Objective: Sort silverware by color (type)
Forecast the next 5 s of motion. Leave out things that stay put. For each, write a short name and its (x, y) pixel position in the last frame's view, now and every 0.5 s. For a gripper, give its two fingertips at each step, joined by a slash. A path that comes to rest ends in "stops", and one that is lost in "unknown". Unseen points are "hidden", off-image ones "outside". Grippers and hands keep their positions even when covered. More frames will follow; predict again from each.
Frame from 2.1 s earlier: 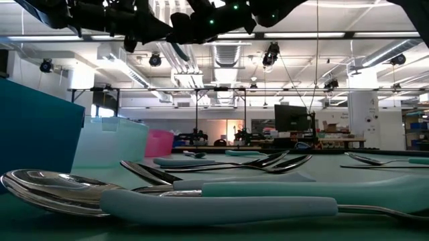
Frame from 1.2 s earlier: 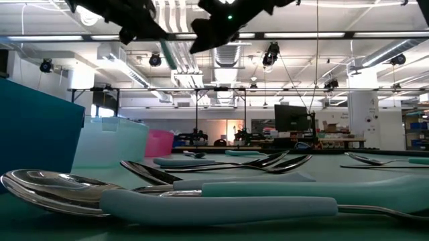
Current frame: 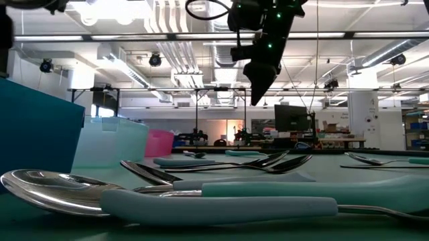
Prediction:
spoon with grey-blue handle: (194, 155) (194, 155) (194, 155) (194, 155) (194, 155) (194, 155) (194, 155) (195, 155) (200, 155) (203, 149) (202, 121)
robot's left gripper: outside outside outside (20, 94)/(7, 85) (88, 93)/(83, 91) (122, 55)/(123, 53) (120, 24)/(120, 21) (113, 21)/(113, 17) (112, 21)/(113, 17) (112, 37)/(112, 33) (138, 63)/(138, 58)
robot's right gripper: (254, 106)/(257, 102) (265, 119)/(267, 120) (266, 119)/(268, 120) (237, 110)/(241, 112) (208, 121)/(217, 124) (196, 135)/(207, 139) (190, 152)/(202, 154) (197, 159)/(209, 160) (208, 165)/(209, 165) (213, 154)/(213, 154) (212, 124)/(212, 124)

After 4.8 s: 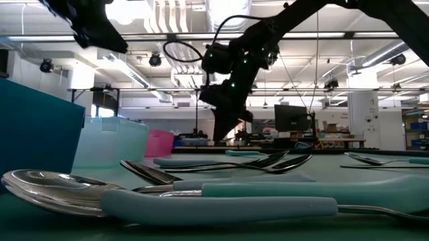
spoon with grey-blue handle: (208, 141) (194, 91) (183, 79) (173, 66) (166, 58) (164, 57) (162, 54) (142, 90) hidden hidden hidden
robot's left gripper: (126, 52)/(127, 48) (146, 60)/(148, 55) (146, 58)/(148, 53) (147, 51)/(149, 45) (149, 43)/(150, 42) (149, 41)/(150, 38) (150, 37)/(151, 36) (141, 77)/(142, 76) (129, 91)/(132, 91) (124, 92)/(132, 91) (132, 79)/(139, 77)
robot's right gripper: (216, 140)/(216, 140) (197, 95)/(197, 95) (171, 65)/(171, 65) (168, 61)/(168, 61) (166, 58)/(166, 58) (165, 58)/(165, 58) (168, 60)/(168, 60) (201, 77)/(204, 75) (241, 105)/(244, 102) (250, 124)/(253, 122) (262, 143)/(265, 142)

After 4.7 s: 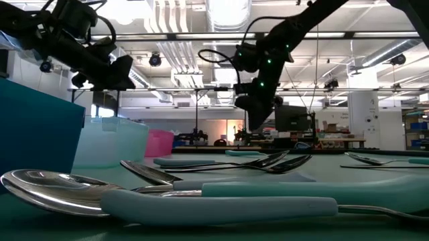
all-metal spoon: (395, 167) (395, 167) (395, 167) (395, 167) (395, 167) (395, 167) (395, 167) (395, 167) (384, 158) (323, 105) (231, 41)
robot's left gripper: (126, 89)/(134, 88) (133, 74)/(141, 71) (134, 72)/(141, 70) (135, 75)/(142, 73) (135, 75)/(143, 73) (152, 70)/(155, 63) (159, 51)/(160, 40) (159, 34)/(157, 19) (156, 24)/(152, 8) (170, 35)/(167, 20) (194, 30)/(191, 14)
robot's right gripper: (252, 132)/(255, 131) (262, 148)/(266, 147) (256, 149)/(260, 149) (255, 150)/(259, 150) (258, 140)/(261, 142) (303, 143)/(303, 145) (415, 163)/(412, 160) outside (423, 177)/(422, 177) (291, 89)/(291, 89) (221, 30)/(221, 31)

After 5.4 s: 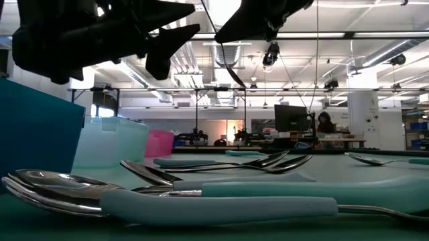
all-metal spoon: (223, 47) (220, 46) (218, 44) (217, 44) (217, 41) (177, 54) (125, 71) (90, 80) (77, 93) (70, 114) hidden
robot's left gripper: (198, 26)/(193, 10) (207, 11)/outside (207, 6)/(207, 6) (207, 7)/(207, 7) (206, 4)/(206, 4) (178, 26)/(178, 26) (140, 49)/(140, 49) (121, 52)/(121, 52) (94, 89)/(94, 89) (91, 97)/(89, 96) (119, 70)/(114, 61)
robot's right gripper: (216, 40)/(216, 40) (214, 38)/(214, 38) (212, 34)/(212, 34) (212, 34)/(212, 34) (211, 31)/(213, 36) (216, 25)/(219, 30) (235, 45)/(238, 52) (235, 47)/(238, 53) (237, 50)/(240, 56) (246, 59)/(250, 66) (365, 114)/(368, 113)

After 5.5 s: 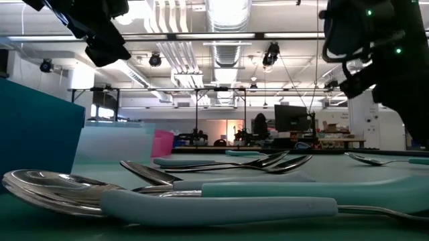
teal-handled fork: (400, 161) (400, 161) (395, 161) (286, 93) (222, 31) (216, 22) (213, 17) (208, 16) (202, 17) hidden hidden
robot's left gripper: (127, 58)/(122, 46) (135, 57)/(131, 45) (148, 70)/(142, 59) (178, 81)/(172, 72) (205, 66)/(206, 62) (215, 38)/(214, 30) (217, 25)/(216, 19) (217, 23)/(216, 19) (194, 28)/(191, 22) (32, 8)/outside outside
robot's right gripper: outside outside (427, 168)/(427, 167) (265, 91)/(266, 92) (214, 24)/(215, 26) (208, 14)/(209, 15) (204, 4)/(205, 6) (205, 5)/(207, 9) (222, 22)/(228, 33) (268, 65)/(275, 75) (286, 81)/(292, 91)

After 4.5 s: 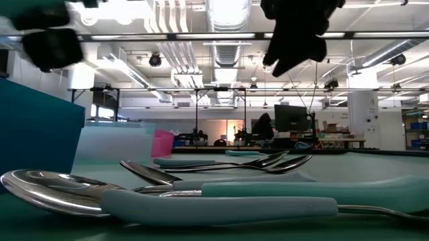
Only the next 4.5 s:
utensil with light blue handle: (216, 162) (216, 162) (216, 162) (216, 162) (216, 162) (216, 162) (216, 162) (216, 162) (216, 148) (199, 85)
robot's left gripper: (32, 8)/outside outside outside outside outside outside outside outside (90, 38)/(77, 26) (129, 46)/(127, 39)
robot's right gripper: (268, 65)/(275, 75) (286, 81)/(292, 91) (310, 92)/(316, 100) (347, 80)/(352, 95) (279, 108)/(278, 119) (227, 126)/(229, 128) (208, 155)/(210, 152) (212, 170)/(212, 168) (216, 145)/(216, 145) (202, 87)/(202, 87)

